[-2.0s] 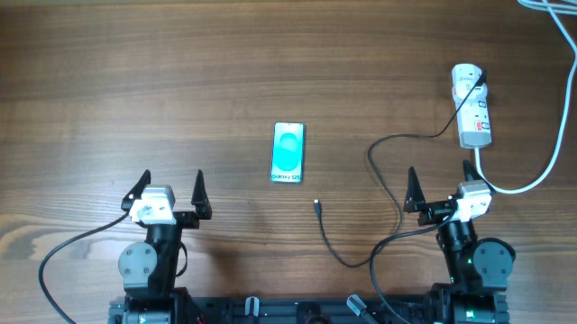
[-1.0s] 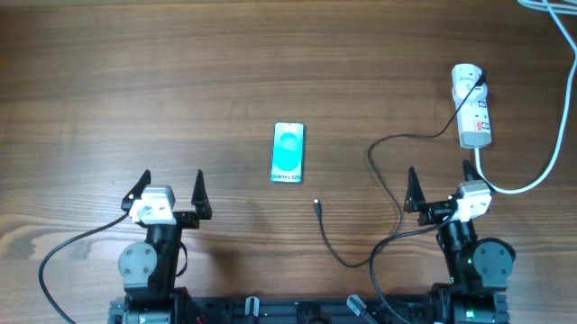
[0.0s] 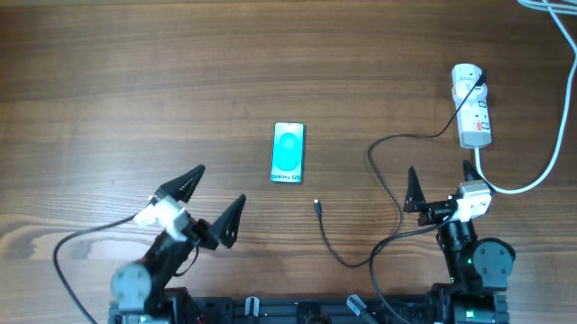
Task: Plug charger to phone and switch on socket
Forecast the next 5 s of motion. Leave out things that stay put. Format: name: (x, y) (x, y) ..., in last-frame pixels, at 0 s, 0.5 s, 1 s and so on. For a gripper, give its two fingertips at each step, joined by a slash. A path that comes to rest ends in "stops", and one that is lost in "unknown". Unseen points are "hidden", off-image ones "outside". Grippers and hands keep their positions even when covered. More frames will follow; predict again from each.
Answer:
robot's left gripper: (203, 166)/(241, 195) (160, 141)/(206, 154) (207, 126)/(249, 117) (258, 135)/(304, 134) (269, 143)/(311, 144) (272, 143)/(312, 145) (270, 147)/(309, 150) (264, 144)/(303, 146) (267, 150)/(307, 150) (268, 156)/(308, 158) (268, 156)/(308, 158)

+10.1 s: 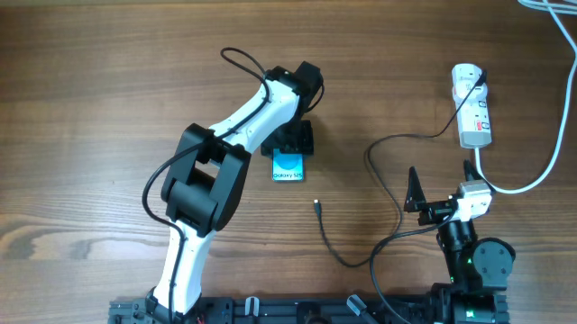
blue Galaxy phone: (288, 150) (309, 130) (320, 108) (295, 80) (289, 80) (289, 81) (287, 80) (281, 78) (284, 79) (291, 80) (293, 81)
robot's left gripper: (275, 157)/(302, 156) (299, 148)/(327, 143) (317, 120)/(329, 95) (293, 97)/(296, 63) (288, 97)/(291, 62) (288, 97)/(291, 62) (283, 95)/(284, 59) (278, 94)/(279, 58) (283, 96)/(284, 59) (290, 98)/(293, 62) (292, 99)/(295, 63)
robot's right gripper: (413, 168)/(463, 162) (413, 168)/(463, 162) (413, 168)/(463, 162) (413, 168)/(463, 162) (413, 168)/(463, 162) (413, 168)/(463, 162) (407, 169)/(438, 166) (401, 172)/(416, 176) (406, 167)/(431, 177) (409, 158)/(448, 164) (391, 163)/(426, 160)

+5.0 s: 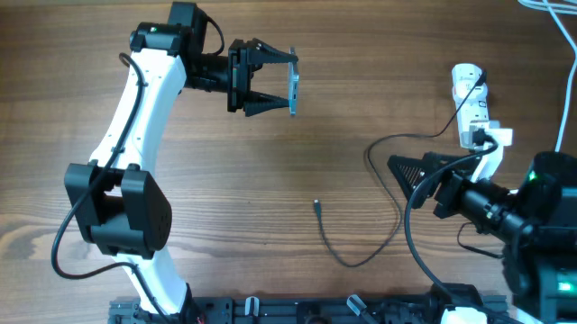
robot's left gripper: (292, 99)/(295, 63) (292, 98)/(295, 63) (292, 98)/(295, 63) (292, 98)/(295, 63) (292, 98)/(295, 63) (292, 98)/(295, 63) (292, 98)/(295, 63) (291, 98)/(293, 60) (292, 98)/(295, 59) (293, 91)/(294, 67) (293, 86)/(294, 71)
robot's right gripper: (392, 161)/(425, 157) (312, 149)/(365, 131) (265, 109)/(323, 94) (270, 91)/(318, 84) (274, 86)/(301, 83) (281, 84)/(299, 82) (286, 83)/(295, 82) (292, 81)/(294, 81) (305, 71)/(307, 73) (308, 75)/(308, 77) (307, 80)/(308, 82)

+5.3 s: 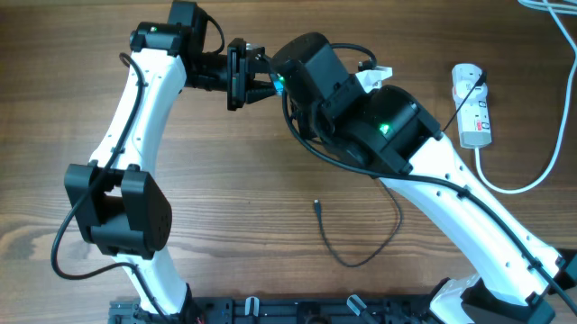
blue Galaxy phone: (292, 82) (292, 82) (292, 82) (292, 82) (293, 82) (296, 83) (303, 86) (291, 102) (283, 111) (267, 109) (240, 106)
robot's left gripper: (293, 86)/(294, 72) (293, 86)/(294, 72) (293, 87)/(294, 73) (293, 83)/(294, 78) (293, 84)/(293, 83) (296, 84)/(296, 83) (301, 90)/(301, 90) (291, 107)/(292, 107) (280, 113)/(280, 113) (266, 112)/(266, 112) (237, 106)/(238, 106)
robot's right gripper: (301, 80)/(301, 82) (303, 80)/(304, 82) (301, 82)/(302, 84) (301, 81)/(301, 83) (297, 49)/(317, 102) (343, 50)/(392, 80) (376, 72)/(427, 85) (406, 81)/(456, 96) (389, 109)/(434, 119) (364, 139)/(404, 147) (323, 169)/(362, 165)

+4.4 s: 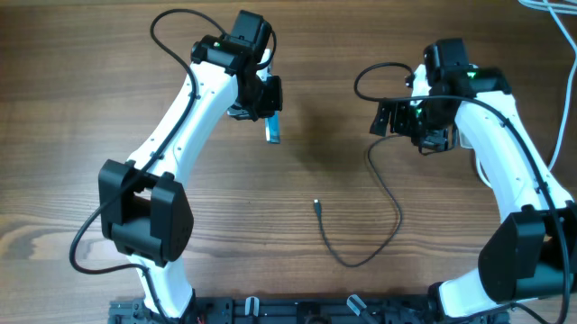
blue Galaxy phone: (272, 110) (244, 106) (222, 106) (221, 106) (227, 105) stops
robot's left gripper: (270, 112)/(270, 112) (243, 106)/(243, 106) (219, 105)/(219, 104) (218, 107)/(219, 106) (226, 105)/(227, 105) stops
robot's right gripper: (371, 132)/(412, 142) (329, 164)/(368, 162) (311, 181)/(347, 174) (305, 178)/(341, 172) (317, 196)/(339, 192) (317, 213)/(335, 208) (310, 218)/(326, 214) (315, 219)/(327, 216) stops

